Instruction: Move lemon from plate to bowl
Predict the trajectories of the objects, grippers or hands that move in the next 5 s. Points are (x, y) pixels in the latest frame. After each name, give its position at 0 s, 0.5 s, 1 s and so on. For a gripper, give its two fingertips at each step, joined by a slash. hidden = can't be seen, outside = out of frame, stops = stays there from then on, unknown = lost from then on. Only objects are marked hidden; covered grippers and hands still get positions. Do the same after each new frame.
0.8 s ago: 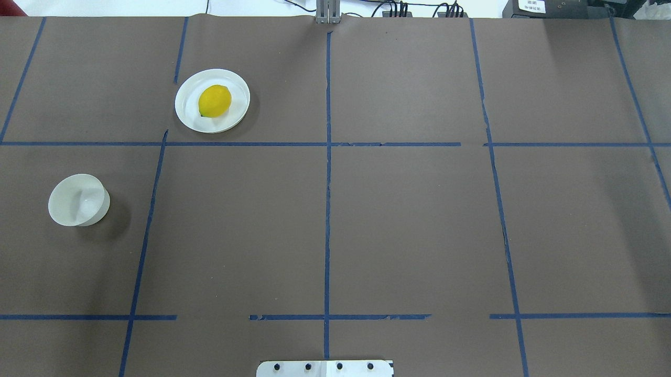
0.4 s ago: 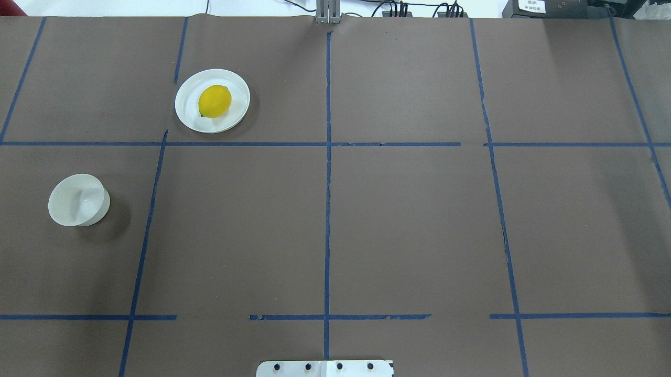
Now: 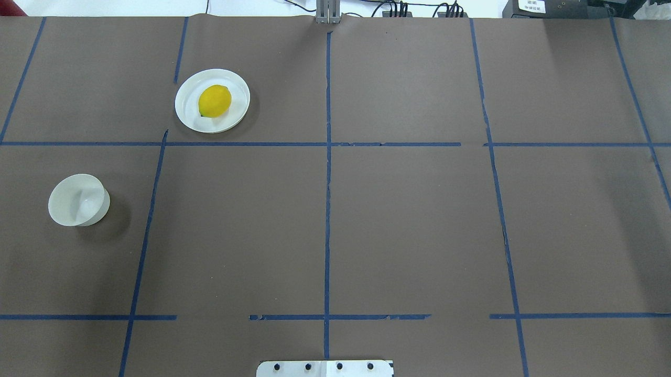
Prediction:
yellow lemon: (215, 101) (215, 101) (215, 101) (215, 101) (215, 101) (215, 101) (215, 101) (215, 101) (214, 97) (187, 91) (143, 84)
robot's left gripper: outside outside outside/(11, 59) (90, 49)/(128, 54) (150, 66)/(185, 74) (174, 80)/(206, 93) (194, 86)/(224, 100) (199, 97)/(227, 111) (205, 100)/(226, 112) (191, 85)/(212, 95) (141, 80)/(167, 88)

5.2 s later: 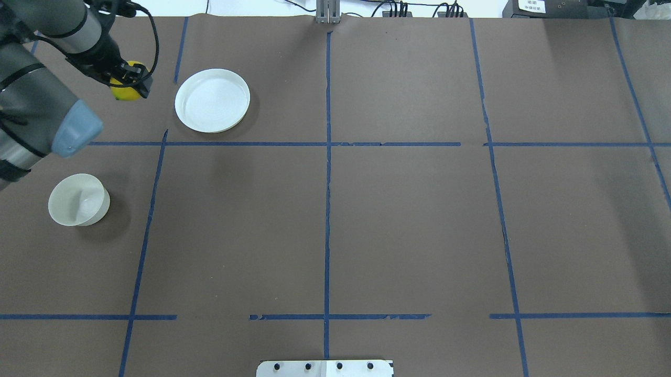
yellow lemon: (129, 82) (89, 123) (49, 164) (46, 188) (64, 195) (72, 199) (79, 204) stops
robot's left gripper: (120, 87)/(148, 95) (51, 146)/(82, 149) (16, 183)/(49, 182) (40, 196)/(70, 194) (62, 204)/(90, 202) (67, 207)/(95, 205) (60, 206)/(99, 205) (22, 175)/(61, 181) outside outside outside

